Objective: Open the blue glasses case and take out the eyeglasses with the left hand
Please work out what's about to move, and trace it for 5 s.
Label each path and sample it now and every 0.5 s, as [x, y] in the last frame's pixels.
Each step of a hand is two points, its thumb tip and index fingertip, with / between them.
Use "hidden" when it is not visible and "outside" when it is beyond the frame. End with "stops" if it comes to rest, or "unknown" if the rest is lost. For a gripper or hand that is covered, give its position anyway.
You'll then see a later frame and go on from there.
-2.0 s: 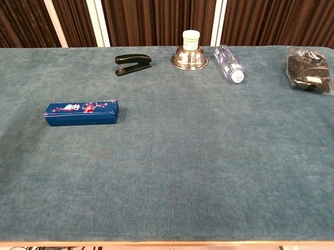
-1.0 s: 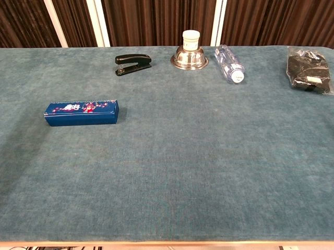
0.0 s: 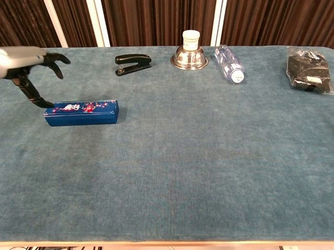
blue glasses case: [82, 113] [82, 113] [82, 113] [82, 113] [82, 112] [82, 110] [83, 109] [83, 110] [83, 110] [83, 107] [85, 106]
left robot hand: [54, 106]/[69, 63] [69, 115]/[83, 80] [76, 116]/[91, 84] [79, 114]/[94, 86] [79, 112]/[94, 86] [79, 110]/[94, 84] [80, 109]/[95, 85] [80, 109]/[95, 86] [80, 106]/[95, 84] [81, 103]/[95, 80] [83, 100]/[97, 79]

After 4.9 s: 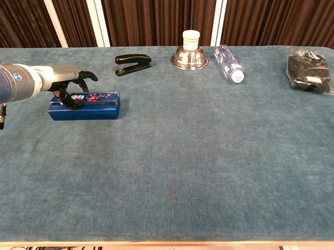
blue glasses case: [85, 106] [86, 106] [86, 104] [86, 102] [88, 99] [88, 101] [86, 103] [84, 106] [85, 111] [86, 119] [87, 126]
left robot hand: [83, 102]/[97, 80] [82, 92]/[97, 76] [83, 90]/[94, 67] [78, 98]/[94, 68] [69, 110]/[87, 77] [67, 121]/[86, 87] [58, 121]/[78, 89] [54, 126]/[74, 93] [56, 132]/[79, 99] [67, 140]/[94, 105] [82, 145]/[110, 109]

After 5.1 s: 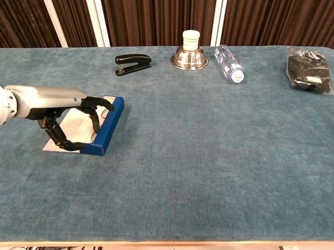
blue glasses case: [87, 128] [88, 129] [88, 129] [88, 129] [88, 129] [81, 136] [73, 143] [67, 151] [62, 160] [61, 165] [58, 169]
wire-frame eyeglasses: [103, 124] [106, 124] [106, 124] [106, 124] [106, 124] [99, 126] [90, 129] [83, 134] [77, 141] [74, 145] [68, 148]
left robot hand: [85, 146]/[114, 109] [86, 127]/[115, 90] [100, 115]/[129, 84] [117, 117]/[146, 89] [112, 116]/[141, 89] [95, 118]/[125, 91] [78, 120]/[111, 92] [63, 125]/[99, 97] [50, 134]/[88, 103] [39, 138]/[80, 107] [27, 143]/[72, 111]

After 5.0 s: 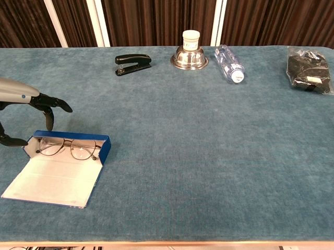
blue glasses case: [58, 169] [58, 170] [58, 170] [58, 170] [58, 170] [58, 170] [59, 170] [62, 165] [69, 153] [78, 136] [83, 122]
wire-frame eyeglasses: [68, 148] [67, 149] [67, 149] [67, 149] [67, 149] [67, 149] [67, 149] [67, 145] [70, 134] [79, 119] [83, 106]
left robot hand: [27, 143]/[72, 111] [22, 144]/[68, 111] [42, 134]/[80, 100] [61, 138]/[95, 102] [64, 140]/[99, 101] [66, 142]/[101, 104] [67, 141]/[100, 107] [69, 136]/[100, 106] [72, 126]/[100, 98] [81, 112]/[106, 86] [84, 99]/[110, 74]

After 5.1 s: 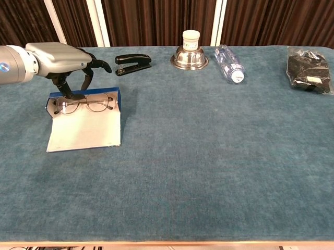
blue glasses case: [84, 119] [86, 112] [86, 110] [87, 107] [85, 103] [82, 99] [80, 101] stops
wire-frame eyeglasses: [83, 104] [85, 105] [83, 119] [82, 127] [82, 124] [80, 123] stops
left robot hand: [85, 97]/[111, 72] [86, 91]/[115, 68] [85, 90]/[115, 67] [86, 86]/[116, 64] [84, 82]/[113, 60] [78, 80]/[106, 58] [73, 80]/[99, 60] [69, 84]/[96, 58] [65, 95]/[95, 71] [59, 104]/[89, 84] [63, 109]/[90, 90]

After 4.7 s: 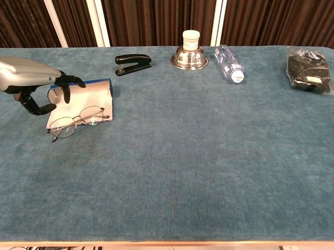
wire-frame eyeglasses: [78, 122] [78, 122] [79, 123] [85, 128] stops
left robot hand: [56, 106]/[85, 86] [67, 111]/[93, 93] [84, 116]/[111, 97] [99, 126]/[126, 107] [104, 132]/[133, 107] [97, 126]/[123, 94] [91, 119]/[106, 99] [86, 115]/[92, 104] [83, 122]/[87, 112] [81, 125]/[86, 117] [82, 126]/[86, 120]

